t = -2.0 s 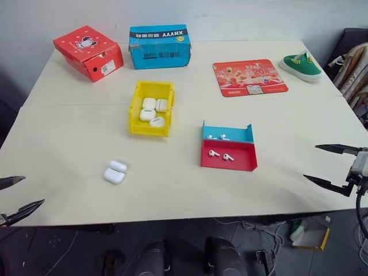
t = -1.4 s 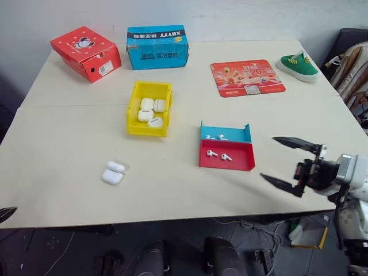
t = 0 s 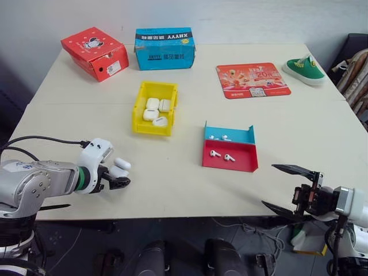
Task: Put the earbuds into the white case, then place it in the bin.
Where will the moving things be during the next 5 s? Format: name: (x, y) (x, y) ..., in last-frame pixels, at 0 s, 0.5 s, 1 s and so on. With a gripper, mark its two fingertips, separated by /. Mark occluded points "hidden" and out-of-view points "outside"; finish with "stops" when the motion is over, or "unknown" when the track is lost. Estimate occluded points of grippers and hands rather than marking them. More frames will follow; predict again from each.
white earbud case: (120, 169) (118, 168) (117, 166) (117, 166) (117, 166) (119, 166) (128, 160) (156, 159) (186, 170) (182, 173) (178, 176)
left gripper: (110, 167)/(131, 181) (112, 172)/(124, 179) (107, 175)/(114, 179) (110, 152)/(110, 178) (117, 155)/(115, 179) (121, 156)/(120, 178) (131, 151)/(132, 171) (157, 150)/(164, 173) (184, 161)/(196, 185) (181, 164)/(192, 188) (177, 167)/(187, 190)
right gripper: (271, 165)/(262, 201) (273, 165)/(262, 200) (271, 165)/(259, 200) (264, 156)/(251, 191) (266, 160)/(253, 195) (266, 159)/(253, 194) (267, 157)/(254, 192) (269, 149)/(257, 181) (265, 141)/(254, 167) (245, 148)/(238, 165) (225, 154)/(221, 164)

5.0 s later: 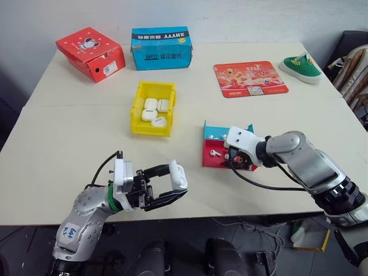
white earbud case: (178, 176) (179, 176) (179, 176) (184, 154) (190, 122) (196, 123) (200, 126) (187, 140) (176, 145) (168, 145) (166, 147)
white earbud: (228, 157) (228, 157) hidden (223, 125) (211, 95) (203, 108) (207, 117) (191, 134) (178, 139) (170, 138) (167, 141)
left gripper: (177, 167)/(187, 190) (177, 167)/(188, 191) (178, 166)/(188, 190) (181, 146)/(195, 170) (187, 120)/(202, 142) (193, 122)/(208, 145) (196, 124)/(211, 147) (184, 135)/(198, 158) (173, 140)/(189, 160) (165, 141)/(181, 159) (163, 143)/(178, 161)
right gripper: (225, 154)/(221, 164) (226, 154)/(222, 163) (226, 155)/(224, 162) (223, 119)/(221, 127) (210, 83)/(206, 95) (201, 97)/(198, 109) (206, 104)/(204, 118) (262, 112)/(250, 140) (313, 152)/(296, 172) (249, 119)/(242, 136) (225, 123)/(224, 130)

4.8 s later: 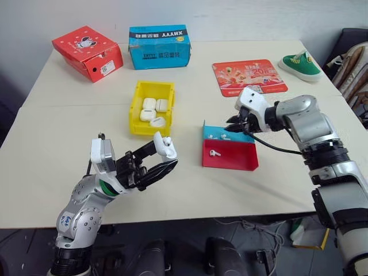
white earbud case: (166, 147) (166, 147) (166, 147) (166, 147) (167, 147) (180, 133) (193, 113) (199, 110) (201, 111) (197, 115) (193, 119)
white earbud: (167, 141) (168, 141) (168, 140) (168, 141) (169, 140) (182, 126) (194, 105) (201, 102) (202, 103) (198, 107) (195, 111)
white earbud: (224, 137) (224, 137) (223, 137) (223, 137) (222, 135) (226, 101) (216, 100) (212, 103) (208, 108) (204, 114) (199, 121)
left gripper: (163, 143)/(178, 160) (163, 143)/(178, 161) (163, 143)/(179, 161) (163, 143)/(178, 161) (164, 142)/(179, 161) (177, 128)/(193, 148) (189, 108)/(206, 126) (194, 106)/(213, 124) (196, 106)/(214, 124) (192, 109)/(210, 128) (189, 113)/(206, 132)
right gripper: (226, 121)/(224, 129) (224, 126)/(223, 133) (223, 131)/(221, 137) (222, 134)/(220, 140) (221, 132)/(219, 138) (227, 97)/(224, 101) (219, 94)/(215, 97) (214, 97)/(210, 101) (210, 101)/(206, 105) (223, 114)/(221, 122) (236, 127)/(237, 140)

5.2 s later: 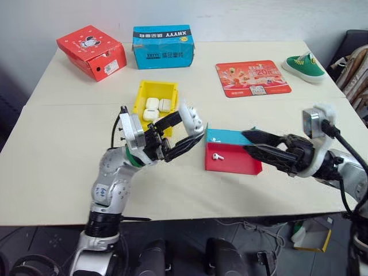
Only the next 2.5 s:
white earbud case: (191, 121) (202, 158) (206, 159) (163, 140) (161, 95) (154, 108)
left gripper: (187, 114)/(204, 134) (201, 148)/(208, 170) (204, 149)/(210, 171) (159, 131)/(170, 151) (154, 92)/(170, 101) (144, 90)/(162, 109)
right gripper: (241, 133)/(243, 147) (214, 138)/(213, 143) (208, 157)/(206, 160) (279, 127)/(268, 141) (301, 126)/(273, 152) (307, 124)/(281, 151)

